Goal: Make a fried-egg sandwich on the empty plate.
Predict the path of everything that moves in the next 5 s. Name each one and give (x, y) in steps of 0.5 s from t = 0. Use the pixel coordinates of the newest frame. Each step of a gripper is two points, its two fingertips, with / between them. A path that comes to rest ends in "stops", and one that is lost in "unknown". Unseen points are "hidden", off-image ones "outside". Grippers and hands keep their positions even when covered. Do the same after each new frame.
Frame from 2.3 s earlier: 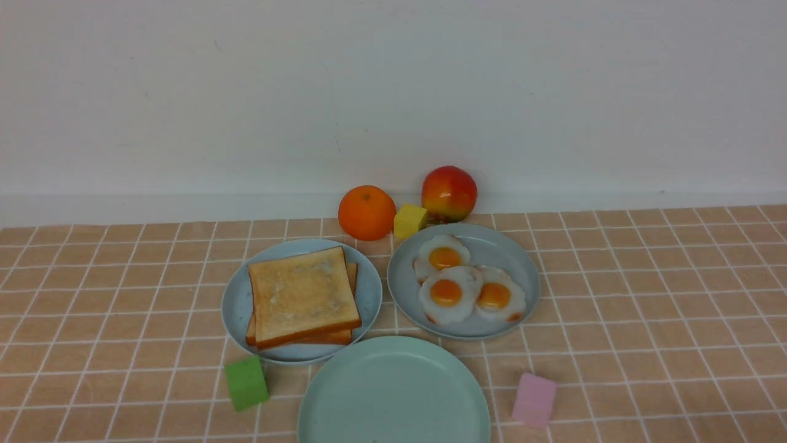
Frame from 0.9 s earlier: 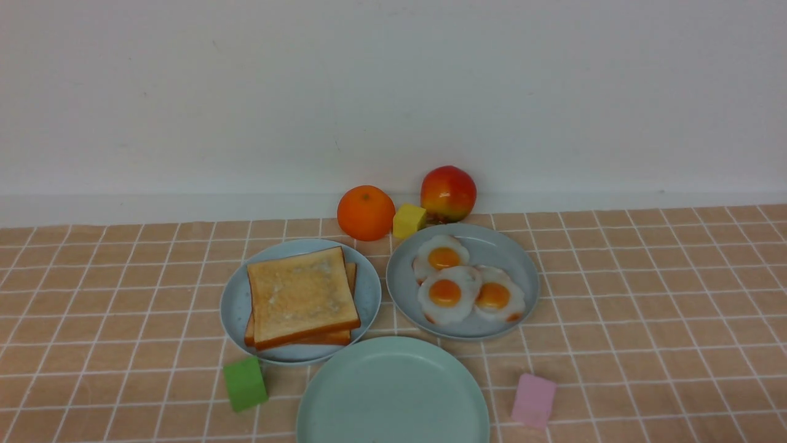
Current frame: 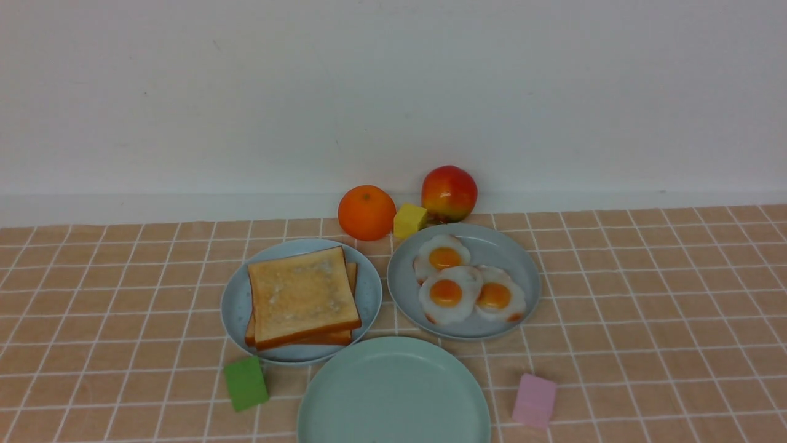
toast slice: (304, 295) (304, 295) (304, 295) (304, 295) (305, 295) (307, 295) (304, 252) (356, 324) (393, 407) stops
robot's left gripper: outside outside (141, 299)/(167, 284) (236, 304)/(257, 294) (244, 317)/(265, 307) (258, 320)/(266, 316) (256, 278)/(257, 278) (316, 324)/(317, 323) (337, 431)/(352, 427) (300, 296)/(356, 295) (246, 327)/(251, 329)
robot's right gripper: outside outside (762, 273)/outside (657, 294)/(676, 297) (657, 297)/(676, 300) (658, 297)/(676, 300) (658, 299)/(676, 302) (658, 299)/(676, 301) (658, 297)/(676, 300) (665, 209)/(702, 205) (534, 235)/(570, 236)

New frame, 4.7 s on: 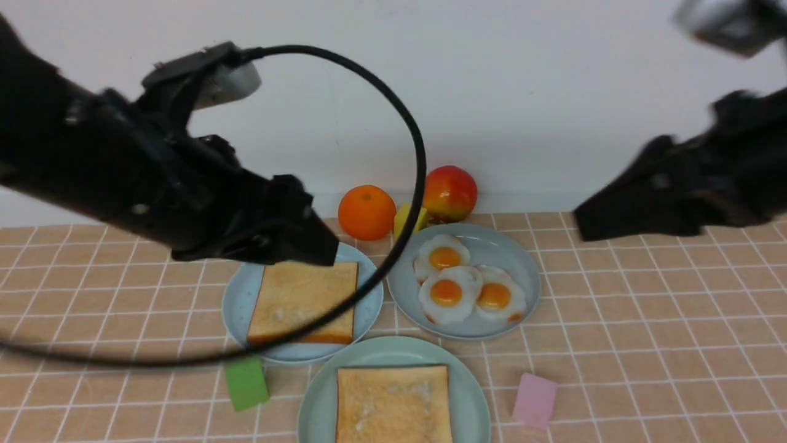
fried egg: (449, 294) (449, 294) (449, 294) (447, 295) (446, 298) (445, 301) (444, 303) (442, 304) (441, 304) (429, 283) (403, 379)
robot's left gripper: (280, 252)/(330, 254) (218, 369)/(218, 369) (221, 359)/(221, 359) (222, 359)/(222, 359) (224, 357)/(224, 357) stops
robot's right gripper: (582, 225)/(621, 220) (493, 237)/(524, 239) (455, 263)/(477, 263) (460, 278)/(480, 279) (461, 280)/(475, 281) (472, 240)/(472, 240) (469, 255)/(482, 255) (445, 288)/(471, 288) (456, 285)/(467, 285) (460, 239)/(464, 239) (410, 356)/(414, 355)

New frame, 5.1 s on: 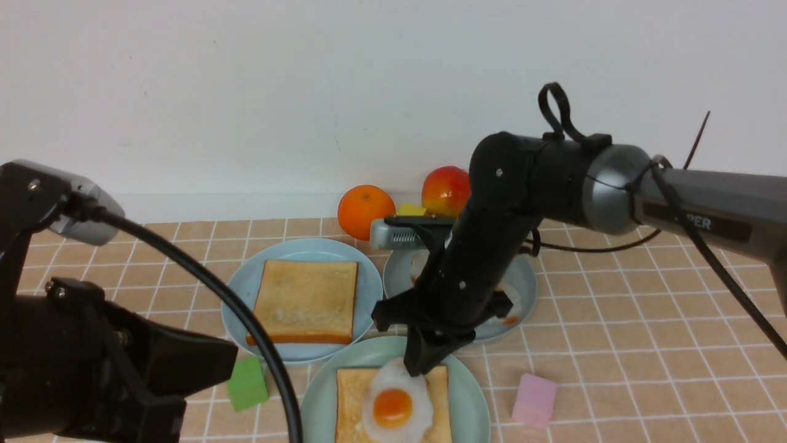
toast slice: (304, 302) (304, 302) (304, 302) (304, 302) (307, 300) (340, 271) (387, 273) (401, 381) (403, 402) stops
robot's left gripper: (222, 355)/(229, 359) (221, 323)/(231, 327) (230, 299)/(274, 288) (240, 270)/(281, 265) (264, 312)/(297, 305) (273, 257)/(276, 256) (366, 338)/(369, 337) (352, 426)/(356, 425) (346, 420)/(386, 412) (318, 380)/(350, 385) outside
robot's right gripper: (411, 367)/(416, 367) (408, 367)/(428, 362) (475, 239)/(512, 226) (639, 353)/(670, 326) (673, 403)/(702, 372) (672, 404)/(701, 374) (659, 376)/(689, 348) (657, 371)/(687, 343) (685, 348)/(698, 337) outside outside

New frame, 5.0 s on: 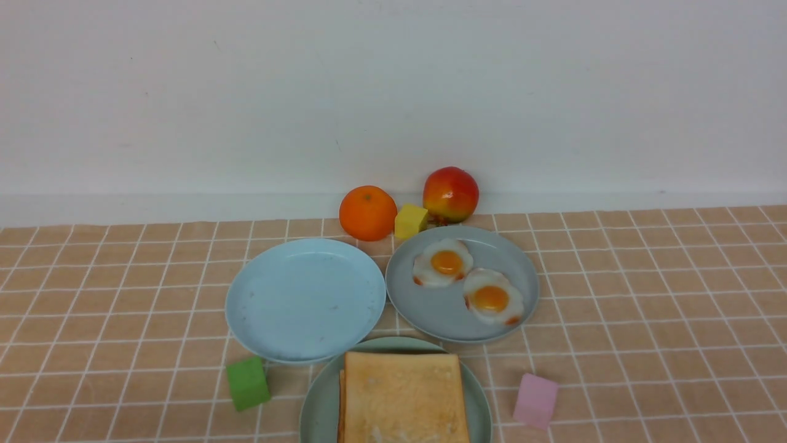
robot's left gripper: outside outside (48, 432)/(48, 432) outside outside outside stops

